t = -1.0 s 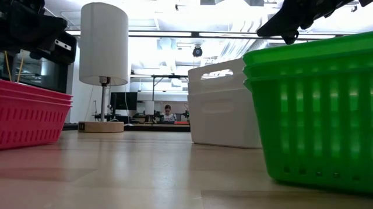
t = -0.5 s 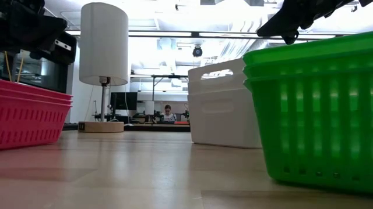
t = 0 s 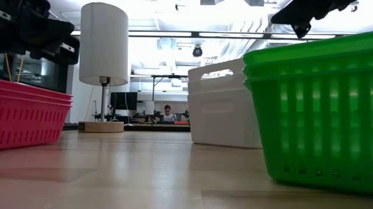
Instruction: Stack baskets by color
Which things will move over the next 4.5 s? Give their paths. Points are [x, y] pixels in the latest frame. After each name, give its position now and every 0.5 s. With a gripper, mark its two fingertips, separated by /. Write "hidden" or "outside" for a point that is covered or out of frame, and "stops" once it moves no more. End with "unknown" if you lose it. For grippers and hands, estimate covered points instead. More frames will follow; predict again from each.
robot's right gripper: [272, 22]/[272, 22] [293, 28]/[293, 28] [296, 49]/[296, 49] stops

